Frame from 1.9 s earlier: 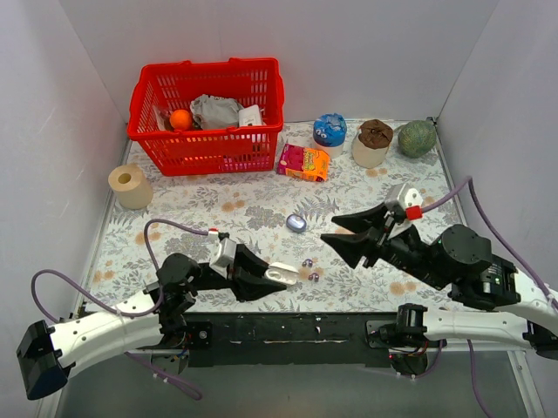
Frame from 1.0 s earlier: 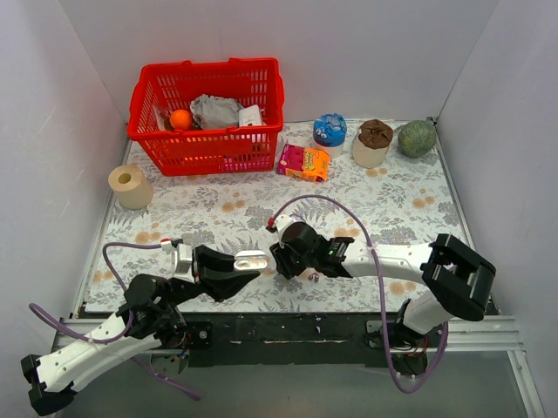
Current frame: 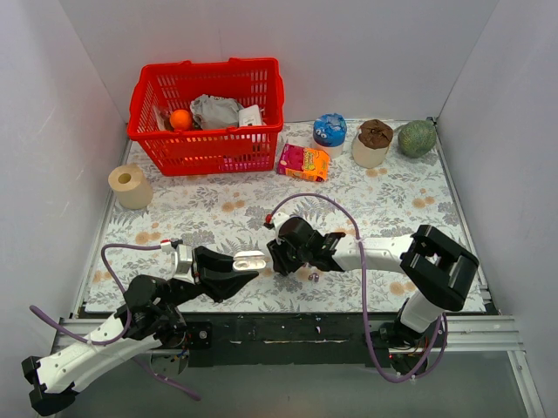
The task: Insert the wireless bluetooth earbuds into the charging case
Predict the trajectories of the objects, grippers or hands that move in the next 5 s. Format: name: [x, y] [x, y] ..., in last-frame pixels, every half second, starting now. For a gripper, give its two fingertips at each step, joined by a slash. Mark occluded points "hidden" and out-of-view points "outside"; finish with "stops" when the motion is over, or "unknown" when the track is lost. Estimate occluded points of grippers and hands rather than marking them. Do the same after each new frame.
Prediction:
white charging case: [249, 260] [250, 260] [250, 260] [251, 260] [252, 260] [268, 260] [288, 263] [295, 266] stops
white earbud: hidden hidden hidden hidden hidden [317, 250] [312, 262] [306, 267] stops
robot's left gripper: [256, 261]/[258, 271] [256, 261]/[259, 271] [256, 261]/[259, 271] [257, 261]/[260, 271] [257, 262]/[260, 271] [269, 258]/[272, 267] [293, 265]/[294, 276] [301, 268]/[301, 278] stops
robot's right gripper: [274, 268]/[282, 261] [272, 268]/[278, 263] [272, 267]/[274, 265] [272, 272]/[274, 270] [286, 262]/[287, 261] [315, 243]/[316, 241] [314, 267]/[315, 266] [307, 268]/[307, 266] [304, 269]/[304, 268] [304, 269]/[305, 265] [304, 270]/[305, 260]

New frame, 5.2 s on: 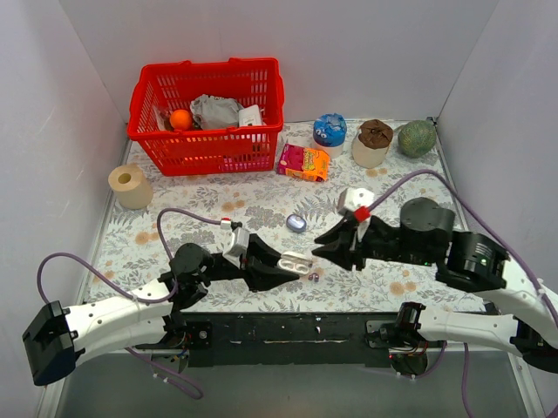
white charging case: [295, 263] [292, 264] [291, 263] [289, 259] hidden hidden hidden [242, 232] [242, 232] hidden hidden
robot's left gripper: [299, 264]/[299, 275] [296, 266]/[296, 277] [296, 264]/[296, 275] [295, 257]/[296, 267] [251, 243]/[258, 242] [249, 236]/[255, 233] [240, 234]/[252, 229] [220, 220]/[241, 203] [267, 213]/[293, 207] [271, 219]/[300, 222] [259, 227]/[289, 227]
robot's right gripper: [311, 250]/[314, 241] [299, 238]/[299, 238] [293, 248]/[293, 248] [304, 242]/[304, 242] [324, 252]/[324, 252] [319, 254]/[319, 254] [319, 255]/[319, 255] [321, 252]/[321, 252] [325, 249]/[325, 249] [331, 248]/[331, 248] [330, 244]/[330, 244]

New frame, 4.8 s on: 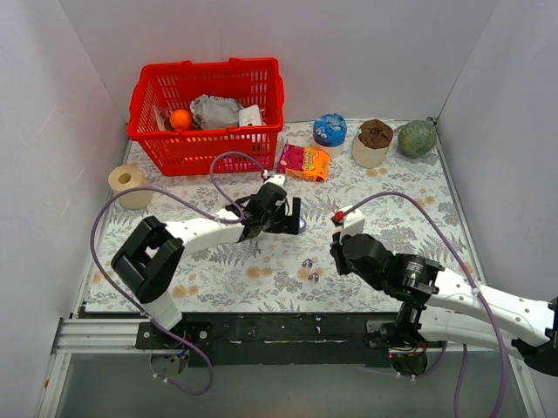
purple charging case: [296, 223] [296, 223] [296, 223] [289, 223] [288, 223] [289, 223] hidden hidden hidden hidden [284, 244]
robot's left gripper: [268, 223]/[298, 226] [252, 224]/[281, 223] [248, 230]/[275, 228] [247, 233]/[275, 231] [245, 235]/[273, 232] [258, 226]/[288, 231] [272, 217]/[299, 228] [273, 217]/[297, 231] [278, 219]/[294, 230] [271, 227]/[287, 237] [284, 237]/[294, 258]
robot's right gripper: [332, 249]/[332, 249] [319, 235]/[319, 235] [309, 221]/[309, 221] [296, 226]/[296, 226] [293, 226]/[293, 226] [320, 220]/[322, 220] [330, 228]/[333, 227] [330, 231]/[332, 230] [330, 234]/[333, 233] [328, 232]/[331, 231] [296, 229]/[311, 215]

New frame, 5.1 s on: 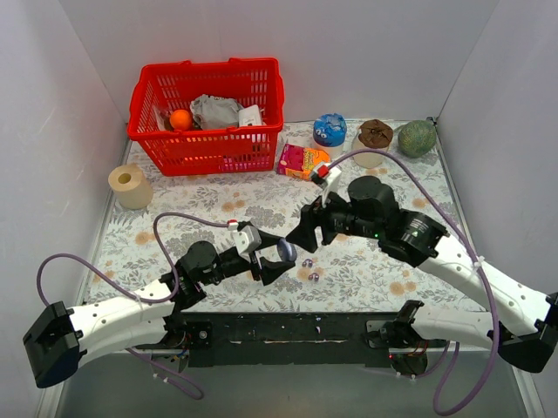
purple charging case: [286, 251] [282, 248] [281, 248] [280, 248] [282, 246] [282, 245] [282, 244] [293, 230] [305, 229] [299, 238] [294, 244]
robot's left gripper: [285, 240]/[294, 262] [280, 238]/[291, 259] [279, 238]/[291, 260] [278, 238]/[290, 260] [276, 237]/[289, 258] [276, 237]/[289, 258] [276, 236]/[289, 257] [267, 226]/[291, 252] [278, 229]/[292, 260] [288, 236]/[298, 266] [293, 234]/[301, 260]
robot's right gripper: [286, 236]/[301, 221] [282, 244]/[298, 231] [280, 247]/[296, 235] [279, 248]/[294, 238] [287, 239]/[303, 231] [286, 240]/[296, 234] [288, 238]/[288, 238] [298, 223]/[298, 223] [308, 221]/[308, 221] [300, 226]/[300, 226] [293, 233]/[293, 233]

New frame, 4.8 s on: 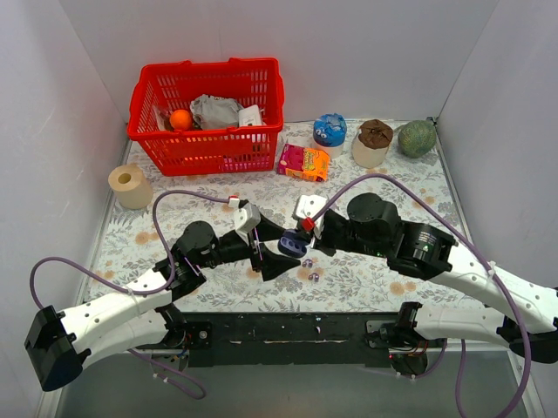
purple charging case: [295, 243] [293, 245] [292, 246] [292, 245] [281, 242] [263, 237] [253, 244] [251, 251] stops
robot's left gripper: [292, 234]/[300, 261] [296, 241]/[301, 260] [297, 243]/[301, 260] [298, 249]/[300, 258] [289, 246]/[292, 255] [266, 237]/[269, 244] [263, 252]/[267, 260] stops
robot's right gripper: [294, 232]/[294, 232] [292, 234]/[292, 234] [291, 236]/[291, 236] [291, 235]/[291, 235] [291, 227]/[306, 204] [316, 241]/[330, 234] [314, 262]/[325, 255] [318, 262]/[323, 260] [315, 263]/[316, 263] [312, 259]/[325, 255] [303, 254]/[315, 251]

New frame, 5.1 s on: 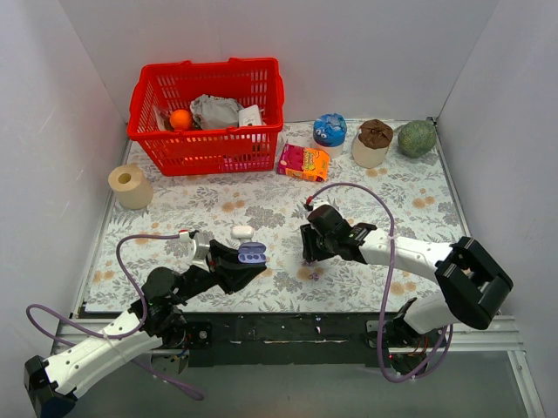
purple charging case: [252, 253] [252, 253] [253, 253] [253, 253] [257, 244] [272, 216] [278, 203] [277, 200] [275, 198] [277, 201] [278, 203]
purple earbud: [307, 263] [307, 263] [307, 263] [308, 262] [302, 222] [298, 208] [297, 206] [292, 204] [290, 202] stops
robot's left gripper: [262, 256]/[266, 264] [263, 256]/[266, 264] [263, 256]/[266, 264] [263, 256]/[267, 264] [265, 251]/[269, 259] [281, 213]/[287, 222] [287, 201]/[294, 210] [286, 199]/[292, 208] [284, 198]/[291, 206] [285, 201]/[292, 209] [287, 203]/[293, 211]
robot's right gripper: [304, 255]/[315, 252] [306, 257]/[313, 255] [307, 260]/[313, 258] [310, 261]/[312, 261] [306, 224]/[308, 223] [301, 199]/[303, 198] [303, 202]/[305, 201] [293, 201]/[296, 200] [291, 200]/[293, 198] [289, 198]/[291, 197] [285, 198]/[288, 197]

